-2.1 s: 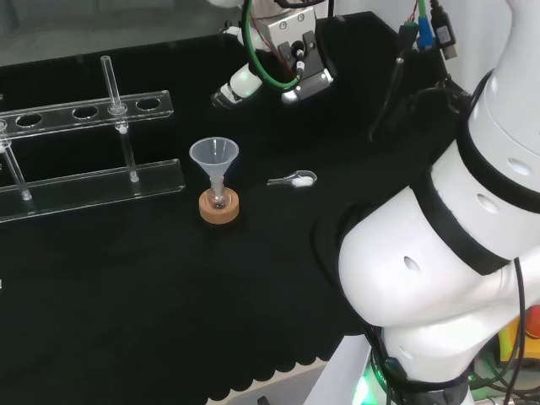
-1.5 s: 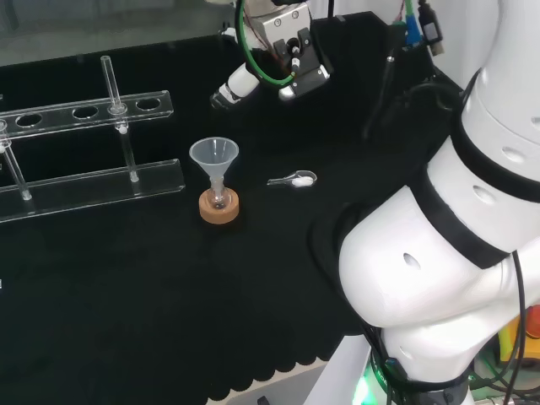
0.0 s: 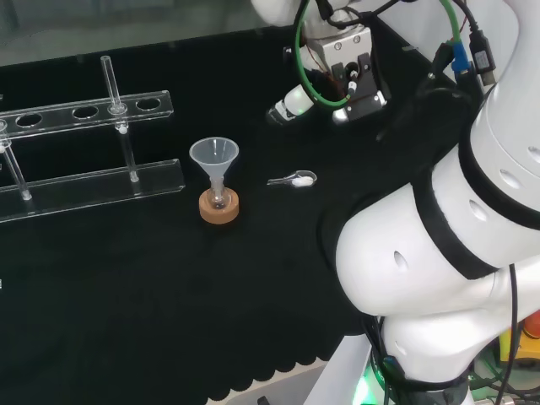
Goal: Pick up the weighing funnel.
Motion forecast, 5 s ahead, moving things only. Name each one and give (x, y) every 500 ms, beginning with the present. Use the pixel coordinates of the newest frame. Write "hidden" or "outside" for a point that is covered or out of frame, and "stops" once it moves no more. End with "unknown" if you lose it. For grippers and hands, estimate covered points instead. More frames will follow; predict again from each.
robot's hand: (281, 87) (280, 101) (293, 120) (288, 124) (290, 134) (295, 139) (302, 151) (303, 162) (306, 164) (301, 172) (297, 180)

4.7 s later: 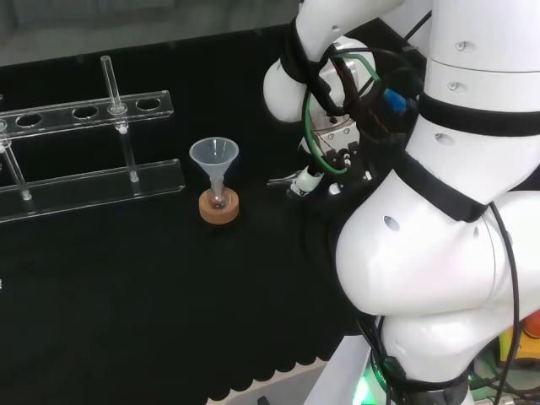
clear glass weighing funnel: (294, 179) (294, 179) (294, 179) (294, 179) (292, 178) (294, 175) (297, 175) (299, 175) (301, 173) (300, 166) (300, 158)
robot's hand: (299, 175) (296, 182) (298, 185) (299, 189) (298, 188) (304, 184) (313, 183) (319, 187) (322, 184) (322, 180) (320, 171)

